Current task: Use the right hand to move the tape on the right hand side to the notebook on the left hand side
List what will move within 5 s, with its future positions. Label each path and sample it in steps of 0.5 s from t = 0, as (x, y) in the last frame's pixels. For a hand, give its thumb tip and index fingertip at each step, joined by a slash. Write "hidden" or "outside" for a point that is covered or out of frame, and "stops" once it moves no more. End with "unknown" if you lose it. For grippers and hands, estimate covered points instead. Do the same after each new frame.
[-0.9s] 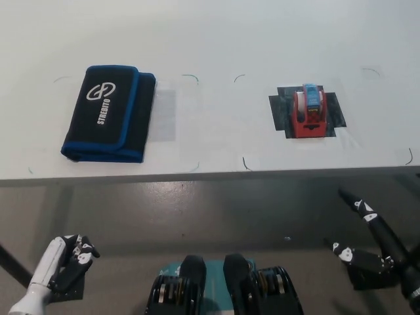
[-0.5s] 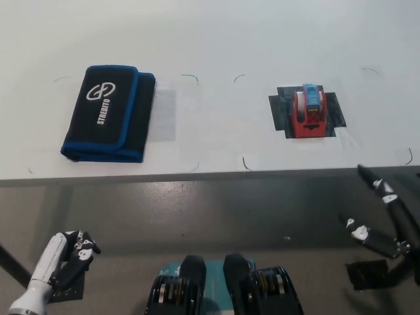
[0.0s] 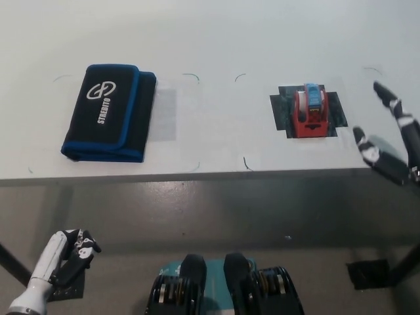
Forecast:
red tape dispenser: (309, 112) (309, 112) (309, 112) (309, 112) (309, 112) (309, 112) (307, 112) (288, 115) (228, 125) (192, 135) (184, 139)
left robot hand: (87, 232)/(100, 251) (87, 226)/(100, 245) (87, 227)/(100, 246) (86, 228)/(99, 246) (86, 227)/(98, 246) (85, 227)/(98, 245) (85, 227)/(98, 245) (88, 227)/(101, 245) (90, 226)/(102, 244) (92, 222)/(104, 241) (93, 219)/(105, 237)
right robot hand: (356, 128)/(375, 83) (352, 68)/(375, 18) (331, 36)/(360, 0) (306, 53)/(334, 15) (299, 68)/(325, 37) (296, 95)/(321, 68) (292, 103)/(316, 77) (264, 102)/(288, 77) (197, 103)/(218, 76) (160, 109)/(178, 83) (158, 114)/(176, 86)

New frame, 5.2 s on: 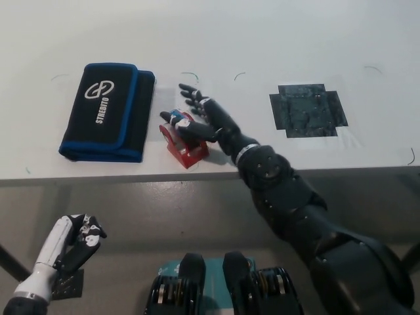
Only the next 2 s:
left robot hand: (94, 218)/(106, 237) (90, 224)/(102, 243) (90, 226)/(102, 245) (89, 214)/(101, 233) (89, 218)/(100, 237)
right robot hand: (161, 114)/(180, 85) (207, 101)/(225, 60) (272, 154)/(290, 109) (309, 225)/(328, 170) (306, 238)/(325, 186)

